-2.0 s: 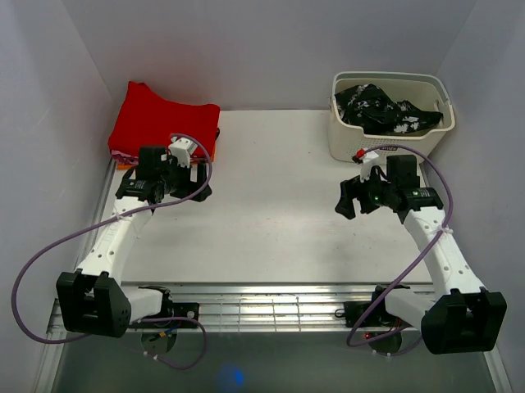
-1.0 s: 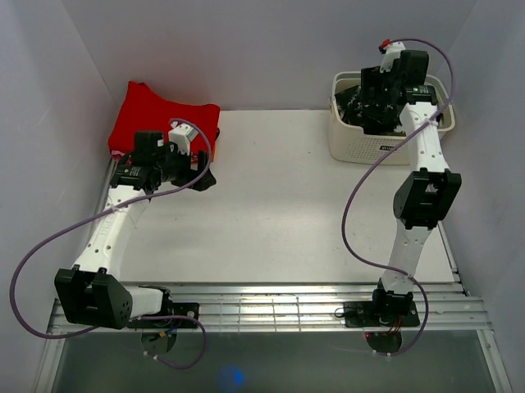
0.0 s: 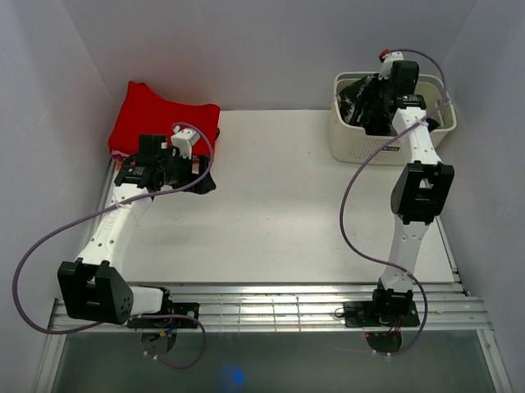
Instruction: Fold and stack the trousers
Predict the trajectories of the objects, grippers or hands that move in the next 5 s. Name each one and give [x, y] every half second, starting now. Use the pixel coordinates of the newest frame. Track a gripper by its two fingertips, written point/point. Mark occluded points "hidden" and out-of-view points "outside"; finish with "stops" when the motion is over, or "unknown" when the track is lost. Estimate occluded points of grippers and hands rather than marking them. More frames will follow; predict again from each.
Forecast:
black and white patterned trousers: [380, 106] [428, 37] [400, 54] [323, 128] [296, 192] [287, 224] [284, 224] [284, 224] [283, 222] [261, 215] [261, 210]
robot's left gripper: [193, 180]/[215, 186] [188, 176]/[211, 182] [182, 175]/[205, 178] [165, 142]/[190, 145] [172, 166]/[195, 170] [189, 180]/[207, 194] [239, 195]/[251, 210] [259, 196]/[270, 203] [296, 175]/[306, 184] [275, 162]/[275, 162] [260, 131]/[260, 131]
robot's right gripper: [375, 98]/[379, 97] outside outside [326, 93]/[331, 89] [275, 192]/[278, 190] [278, 184]/[290, 170] [310, 215]/[322, 206] [314, 235]/[326, 229] [328, 225]/[342, 220] [325, 220]/[337, 218] [312, 198]/[325, 192]

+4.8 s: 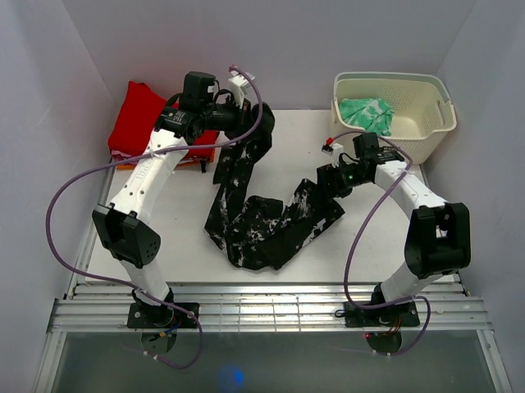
black and white patterned trousers: [261, 209] [262, 211] [264, 213] [274, 213] [266, 217] [262, 219] [261, 222] [262, 224] [266, 223] [264, 215] [255, 213]
robot's left gripper: [262, 135]/[262, 135] [251, 143]/[251, 143] [218, 139]/[218, 139] [232, 135]/[232, 135] [235, 138]/[235, 138] [222, 152]/[222, 152] [175, 198]/[183, 200] [229, 166]/[243, 178] [241, 188]/[247, 194] [273, 138]/[273, 138] [231, 80]/[231, 80]
robot's right gripper: [311, 203]/[323, 197] [318, 212]/[333, 201] [328, 209]/[328, 209] [370, 204]/[375, 201] [322, 247]/[327, 228] [318, 256]/[320, 248] [324, 250]/[324, 250] [327, 228]/[327, 228] [343, 203]/[343, 203] [395, 136]/[395, 136] [368, 109]/[368, 109]

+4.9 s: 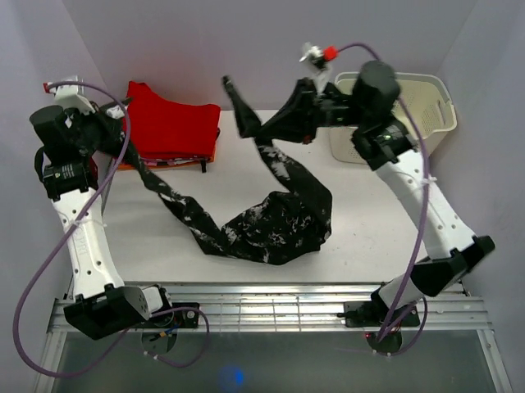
black and white patterned trousers: [261, 209] [238, 225] [214, 241] [221, 243] [221, 243] [221, 243] [230, 232] [240, 219] [250, 233] [249, 237] [249, 237]
robot's left gripper: [121, 120]/[121, 120] [117, 171]/[117, 171] [106, 182]/[123, 172] [163, 206]/[181, 213] [156, 232]/[175, 240] [155, 234]/[169, 239] [150, 222]/[150, 222] [120, 206]/[120, 206] [127, 203]/[139, 206] [158, 172]/[171, 180] [159, 170]/[172, 177]
robot's right gripper: [259, 128]/[259, 128] [133, 209]/[133, 209] [164, 190]/[174, 174] [285, 199]/[299, 185] [300, 227]/[317, 218] [306, 227]/[306, 227] [351, 178]/[351, 178] [391, 198]/[391, 198] [378, 260]/[391, 247] [369, 206]/[386, 205] [351, 218]/[357, 220]

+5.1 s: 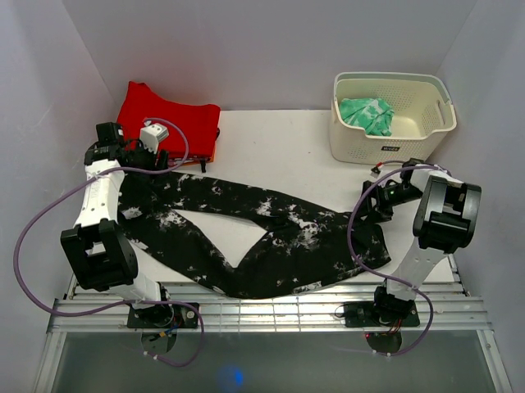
black and white patterned trousers: [249, 237] [234, 237] [225, 241] [222, 244] [221, 244] [221, 243] [221, 241] stops
robot's left gripper: [159, 170]/[172, 177] [162, 164]/[175, 168] [183, 162]/[194, 168] [252, 189]/[257, 200] [288, 207]/[289, 219] [314, 233]/[312, 243] [312, 236]/[312, 236] [306, 198]/[306, 204] [255, 170]/[259, 176] [215, 173]/[222, 177] [211, 180]/[217, 184]
robot's right gripper: [351, 218]/[362, 222] [316, 206]/[316, 206] [312, 271]/[312, 271] [313, 292]/[313, 292] [315, 294]/[315, 294] [315, 293]/[315, 293] [315, 293]/[314, 293] [330, 304]/[308, 284] [286, 282]/[271, 255] [320, 218]/[334, 204] [312, 225]/[327, 225]

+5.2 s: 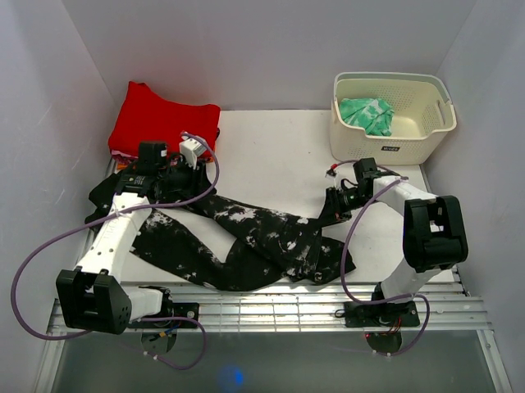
black and white patterned trousers: [221, 237] [261, 223] [269, 221] [269, 221] [269, 221] [265, 222] [253, 227] [253, 227] [253, 227] [261, 227] [277, 229]
robot's left gripper: [210, 186]/[216, 190] [209, 190]/[215, 194] [181, 189]/[187, 191] [139, 218]/[148, 218] [145, 221]/[153, 221] [148, 220]/[148, 220] [122, 233]/[122, 233] [124, 235]/[124, 235] [124, 234]/[124, 234] [118, 231]/[118, 231] [110, 227]/[111, 227]
robot's right gripper: [316, 226]/[316, 226] [362, 180]/[362, 180] [380, 172]/[398, 166] [380, 209]/[403, 203] [371, 220]/[387, 220] [380, 220]/[380, 220] [403, 209]/[403, 209] [363, 217]/[376, 223] [352, 215]/[352, 215] [392, 200]/[392, 200] [399, 205]/[399, 205]

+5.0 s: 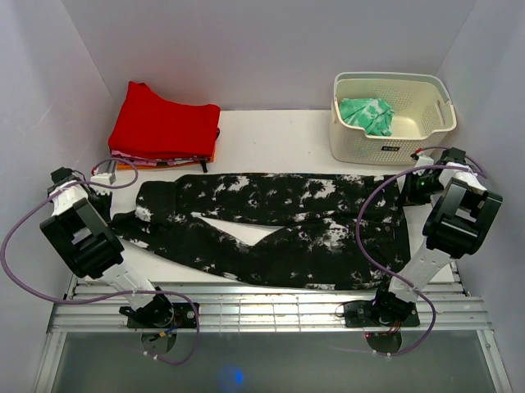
robot's left gripper: [110, 226]/[110, 226] [100, 208]/[112, 209] [128, 208]/[138, 211] [126, 212]/[126, 212] [101, 231]/[105, 230] [123, 181]/[142, 189] [164, 193]/[179, 201] [161, 194]/[161, 195] [113, 192]/[113, 192] [108, 201]/[108, 201] [105, 185]/[121, 187]
robot's right gripper: [397, 205]/[397, 205] [397, 199]/[415, 200] [387, 234]/[400, 233] [383, 247]/[396, 245] [387, 248]/[401, 245] [390, 236]/[406, 230] [380, 211]/[397, 207] [379, 217]/[393, 213] [388, 221]/[403, 215] [394, 226]/[409, 220] [391, 204]/[406, 195]

